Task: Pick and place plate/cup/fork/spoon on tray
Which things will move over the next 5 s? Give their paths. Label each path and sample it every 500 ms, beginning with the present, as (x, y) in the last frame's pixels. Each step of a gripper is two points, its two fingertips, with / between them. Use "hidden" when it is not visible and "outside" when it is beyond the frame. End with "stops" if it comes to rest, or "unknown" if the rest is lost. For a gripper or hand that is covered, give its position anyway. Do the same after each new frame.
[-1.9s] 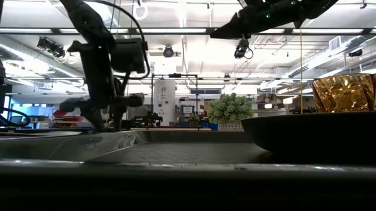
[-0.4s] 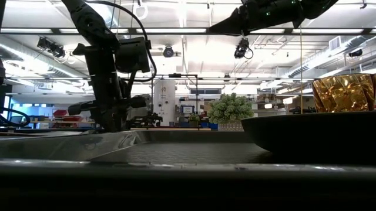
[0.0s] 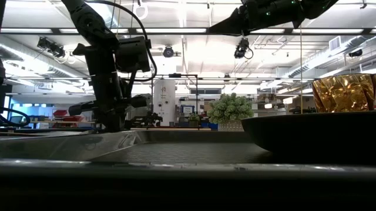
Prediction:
fork with red-brown handle: hidden hidden (133, 125) (152, 102) (171, 103) (188, 106) (197, 122) (209, 136) (215, 142) (217, 151) (217, 151)
robot's left gripper: (117, 145)/(118, 145) (125, 138)/(126, 138) (138, 127)/(139, 127) (162, 105)/(163, 104) (187, 106)/(188, 105) (204, 106)/(206, 105) (209, 124)/(212, 123) (219, 136)/(222, 135) (215, 134)/(226, 130) (200, 140)/(217, 134) (200, 129)/(215, 126)
robot's right gripper: (210, 30)/(210, 30) (210, 30)/(210, 31) (210, 30)/(210, 31) (210, 30)/(210, 31) (212, 37)/(212, 37) (227, 28)/(227, 28) (230, 22)/(230, 22) stops

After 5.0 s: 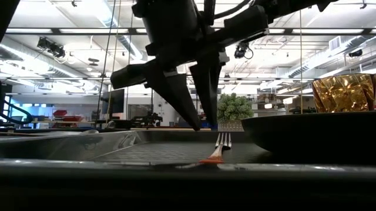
fork with red-brown handle: (217, 151) (217, 151) (217, 151) (218, 151) (222, 151) (227, 151) stops
robot's left gripper: (200, 129)/(215, 126) (203, 130)/(213, 128) (208, 128)/(216, 127) (205, 141)/(212, 141) (209, 157)/(215, 161) (232, 144)/(240, 146) (228, 144)/(237, 144) (138, 120)/(143, 121) (102, 81)/(102, 81) (83, 88)/(83, 88) (66, 115)/(81, 114)
robot's right gripper: (231, 21)/(230, 22) (231, 20)/(230, 20) (231, 20)/(230, 20) (231, 18)/(230, 19) (231, 18)/(230, 18) (231, 16)/(230, 17) (231, 16)/(230, 17) (231, 16)/(230, 17) (231, 16)/(230, 17) stops

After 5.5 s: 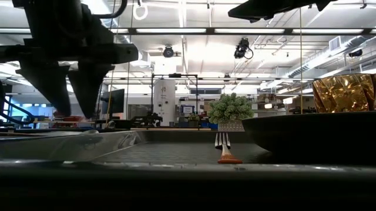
spoon with light wooden handle: (68, 134) (68, 134) (68, 134) (68, 134) (68, 134) (68, 134) (68, 134) (72, 134) (75, 133) (84, 128) (106, 116)
robot's left gripper: (67, 117)/(89, 119) (79, 115)/(100, 115) (83, 112)/(104, 112) (71, 114)/(92, 115) (70, 114)/(92, 115) (62, 130)/(79, 133) (53, 137)/(77, 141) (59, 152)/(75, 155) (62, 146)/(70, 148) (69, 138)/(77, 140) (91, 129)/(99, 130)
robot's right gripper: (231, 13)/(230, 14) (231, 13)/(230, 14) (231, 14)/(230, 15) (232, 17)/(231, 17) (232, 16)/(231, 17) (233, 16)/(231, 17) (233, 12)/(232, 13) (234, 10)/(232, 11) (234, 13)/(233, 14) (244, 2)/(243, 3) (245, 3)/(244, 4)

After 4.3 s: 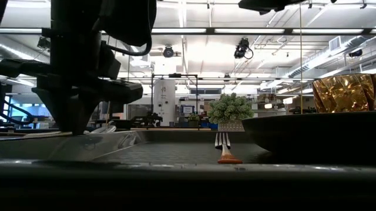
spoon with light wooden handle: (75, 132) (98, 121) (120, 110) (173, 123) (166, 134) (173, 148) stops
robot's left gripper: (66, 138)/(73, 139) (76, 140)/(84, 141) (119, 115)/(128, 114) (177, 129)/(187, 126) (173, 139)/(184, 137) (150, 114)/(178, 110) (186, 52)/(193, 53) (208, 47)/(209, 50) (190, 29)/(190, 29) (146, 9)/(146, 9) outside
robot's right gripper: (241, 5)/(240, 5) (245, 3)/(243, 4) (245, 3)/(244, 4) (245, 4)/(244, 5) (245, 4)/(244, 5) (245, 3)/(244, 4) outside/(245, 1) (258, 13)/(258, 14) (280, 9)/(279, 10) (284, 33)/(284, 33) (285, 49)/(285, 49)

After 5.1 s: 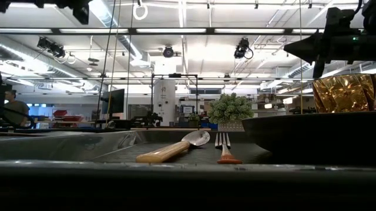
robot's left gripper: outside outside (93, 16)/(93, 16) outside (75, 3)/(74, 3) (78, 20)/(77, 19) (76, 52)/(76, 52) (88, 62)/(87, 62) (97, 56)/(96, 56) (96, 44)/(96, 44) (97, 44)/(96, 44)

